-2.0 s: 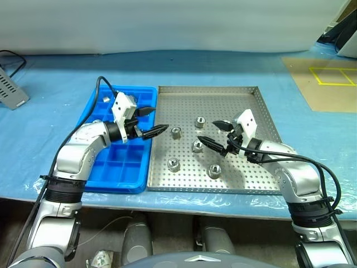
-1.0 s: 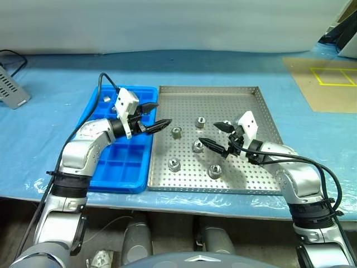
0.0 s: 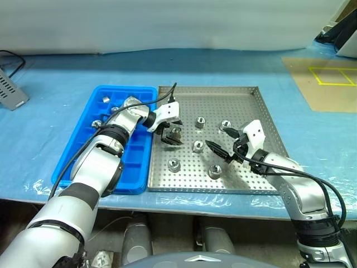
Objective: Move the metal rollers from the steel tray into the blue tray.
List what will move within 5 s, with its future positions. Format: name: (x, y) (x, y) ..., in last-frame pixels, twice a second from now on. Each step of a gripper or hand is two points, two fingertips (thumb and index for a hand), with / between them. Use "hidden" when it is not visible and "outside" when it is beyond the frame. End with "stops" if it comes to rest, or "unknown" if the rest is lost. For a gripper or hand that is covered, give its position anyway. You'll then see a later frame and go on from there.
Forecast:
metal roller: (176, 133) (174, 133) (177, 129) (179, 125) (143, 130) (105, 140) (89, 138) hidden hidden (76, 155) (76, 156)
metal roller: (173, 165) (172, 165) (172, 166) (172, 166) (176, 166) (183, 165) (182, 166) (177, 166) (171, 165) (168, 165) (167, 164)
metal roller: (197, 146) (196, 146) (196, 146) (196, 146) (200, 148) (209, 149) (208, 149) (201, 148) (194, 146) (191, 146) (190, 146)
metal roller: (215, 171) (213, 171) (213, 171) (213, 171) (217, 174) (225, 176) (224, 176) (218, 174) (212, 171) (209, 170) (207, 169)
metal roller: (200, 122) (198, 122) (198, 122) (198, 122) hidden hidden hidden hidden (195, 122) (192, 122) (191, 122)
left gripper: (184, 143)/(183, 124) (182, 143)/(180, 126) (184, 138)/(182, 123) (186, 132)/(184, 120) (151, 134)/(147, 125) (116, 140)/(108, 134) (112, 141)/(104, 134) (139, 149)/(135, 137) (167, 156)/(167, 140) (171, 171)/(177, 154) (170, 174)/(177, 157)
right gripper: (205, 141)/(222, 128) (208, 142)/(226, 131) (205, 140)/(222, 128) (201, 137)/(218, 125) (185, 137)/(196, 120) (169, 139)/(175, 118) (169, 140)/(176, 119) (186, 141)/(196, 123) (203, 143)/(217, 127) (208, 146)/(225, 132) (210, 146)/(227, 133)

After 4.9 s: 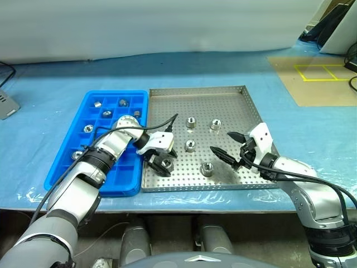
metal roller: (77, 155) (74, 157) hidden (84, 150) hidden hidden hidden hidden (75, 156) stops
metal roller: (167, 165) (166, 162) (170, 140) (141, 120) (111, 128) (116, 127) hidden hidden (99, 140) stops
metal roller: (190, 146) (189, 146) (190, 147) (198, 147) (212, 150) (210, 150) (206, 149) (198, 147) (193, 146) stops
metal roller: (207, 169) (205, 169) (208, 171) (214, 173) (227, 178) (226, 177) (222, 175) (215, 172) (210, 170) stops
metal roller: (191, 122) (189, 122) (191, 123) (200, 123) hidden hidden (207, 124) (200, 123) (194, 122) stops
left gripper: (171, 175)/(177, 157) (168, 171)/(173, 160) (173, 147)/(176, 136) (150, 126)/(146, 114) (121, 129)/(111, 122) (130, 128)/(120, 120) (157, 127)/(147, 112) (186, 135)/(180, 116) (196, 146)/(192, 127) (198, 154)/(196, 136) (196, 152)/(195, 139)
right gripper: (210, 146)/(227, 133) (210, 145)/(227, 132) (201, 143)/(216, 127) (172, 133)/(180, 112) (155, 136)/(157, 113) (161, 139)/(164, 116) (182, 135)/(190, 115) (203, 134)/(217, 117) (210, 135)/(227, 121) (212, 136)/(231, 123) (213, 138)/(232, 125)

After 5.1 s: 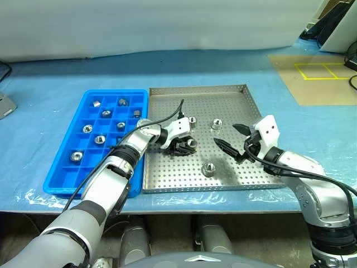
metal roller: (76, 156) (74, 158) hidden (99, 141) (99, 141) (101, 141) hidden hidden hidden hidden hidden
metal roller: (100, 140) hidden hidden (122, 130) (122, 130) (123, 129) (117, 131) hidden hidden hidden hidden
metal roller: (191, 145) (174, 121) (141, 124) (114, 141) (103, 154) (106, 161) (102, 166) hidden hidden hidden hidden
metal roller: (209, 170) (208, 170) (215, 173) (224, 176) (226, 177) (226, 177) (222, 175) (216, 172) stops
metal roller: (192, 122) (191, 122) (201, 123) hidden hidden hidden (208, 124) (202, 123) stops
left gripper: (196, 151)/(195, 140) (182, 128)/(176, 116) (150, 128)/(142, 119) (124, 143)/(113, 137) (113, 157)/(101, 150) (123, 147)/(110, 136) (162, 149)/(155, 134) (180, 157)/(175, 141) (185, 156)/(181, 139) (182, 154)/(178, 138) (178, 153)/(174, 137)
right gripper: (213, 138)/(232, 125) (203, 136)/(219, 121) (170, 132)/(180, 112) (157, 137)/(162, 114) (153, 138)/(157, 115) (157, 136)/(162, 114) (193, 155)/(198, 134) (204, 169)/(211, 148) (204, 177)/(211, 156) (201, 179)/(209, 160) (200, 179)/(209, 161)

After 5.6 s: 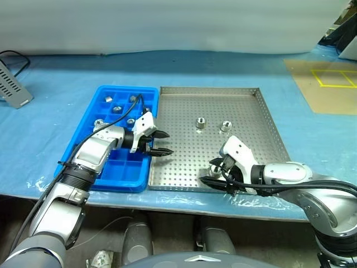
right gripper: (199, 178)/(209, 162) (208, 161)/(220, 148) (222, 143)/(236, 134) (232, 120)/(245, 117) (230, 127)/(239, 122) (219, 167)/(225, 152) (204, 175)/(210, 159) (190, 183)/(195, 166) (193, 184)/(199, 167) (206, 184)/(212, 167) (219, 184)/(225, 167)

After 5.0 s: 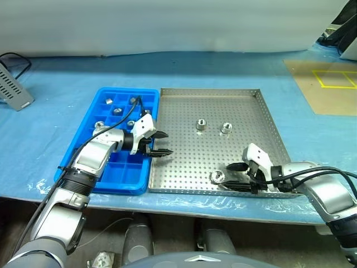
metal roller: hidden hidden hidden hidden (88, 148) (94, 144) (95, 143) hidden hidden hidden hidden
metal roller: hidden hidden hidden hidden (117, 132) (118, 131) (119, 131) (119, 131) hidden hidden (108, 135)
metal roller: hidden hidden hidden (89, 177) (96, 172) (101, 167) (102, 167) (99, 168) (94, 172) stops
metal roller: (218, 177) (215, 174) (212, 170) (209, 164) (173, 135) (151, 126) (146, 130) (144, 136) (140, 137) stops
left gripper: (173, 152)/(169, 136) (172, 152)/(168, 136) (171, 152)/(167, 137) (160, 143)/(153, 128) (131, 147)/(121, 131) (123, 151)/(112, 136) (128, 150)/(117, 135) (139, 147)/(130, 133) (151, 145)/(143, 131) (153, 146)/(145, 132) (155, 146)/(147, 132)
right gripper: (219, 184)/(225, 167) (214, 180)/(220, 166) (208, 177)/(214, 164) (205, 170)/(209, 158) (172, 143)/(174, 130) (151, 134)/(153, 121) (147, 132)/(150, 119) (167, 124)/(174, 112) (192, 116)/(203, 108) (189, 120)/(202, 113) (187, 124)/(200, 118)

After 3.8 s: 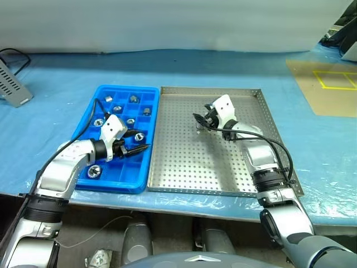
metal roller: hidden hidden (108, 135) (107, 135) hidden hidden hidden (153, 106) (157, 119) (161, 129) (162, 130)
metal roller: (201, 125) (200, 124) (200, 124) (200, 123) (200, 124) (200, 124) (200, 124) (199, 124) (199, 123) (188, 121) (158, 127)
left gripper: (151, 145)/(143, 131) (152, 146)/(144, 132) (154, 146)/(146, 132) (156, 145)/(147, 131) (154, 140)/(144, 125) (152, 140)/(142, 125) (156, 139)/(145, 125) (159, 136)/(148, 123) (160, 135)/(148, 122) (158, 135)/(146, 123) (139, 138)/(125, 125)
right gripper: (192, 114)/(204, 106) (190, 118)/(202, 111) (188, 122)/(200, 116) (188, 124)/(200, 118) (180, 112)/(190, 105) (182, 111)/(196, 102) (186, 122)/(201, 111) (188, 125)/(201, 117) (188, 125)/(201, 118) (177, 123)/(188, 115) (147, 134)/(154, 121)
human hand: outside outside outside outside (52, 130)/(59, 131) (82, 134)/(89, 132) (114, 128)/(120, 123) (146, 113)/(151, 106) (153, 108)/(159, 103) (116, 102)/(125, 103) outside

